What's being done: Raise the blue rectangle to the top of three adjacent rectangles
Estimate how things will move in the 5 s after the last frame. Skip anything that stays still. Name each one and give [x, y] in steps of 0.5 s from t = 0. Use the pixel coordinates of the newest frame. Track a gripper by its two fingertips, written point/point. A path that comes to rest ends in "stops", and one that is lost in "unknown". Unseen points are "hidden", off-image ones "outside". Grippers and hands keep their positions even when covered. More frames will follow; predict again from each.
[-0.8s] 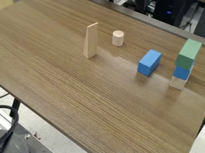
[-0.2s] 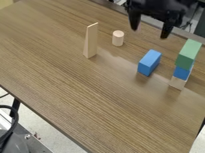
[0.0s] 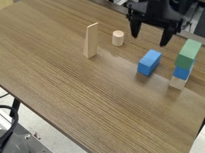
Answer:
blue rectangular block: [149, 63] [149, 63] [149, 63] [149, 63] [151, 63] [152, 64] [154, 51] [165, 18] [197, 20] [198, 26] [199, 31]
black robot gripper: [135, 38]/[162, 46] [141, 51]/[167, 59] [139, 54]/[163, 63] [136, 56]/[159, 67] [139, 61]/[160, 70] [143, 65]/[161, 72] [144, 54]/[163, 57] [152, 24]/[175, 27] [185, 22]/[204, 26] [186, 27]/[204, 32] [187, 33]/[204, 39]

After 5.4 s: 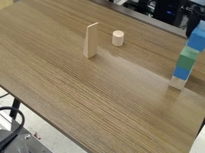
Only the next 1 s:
blue rectangular block: [199, 36] [195, 40] [193, 42]
black robot gripper: [188, 38]/[204, 44] [185, 41]/[203, 48] [182, 43]/[202, 50]

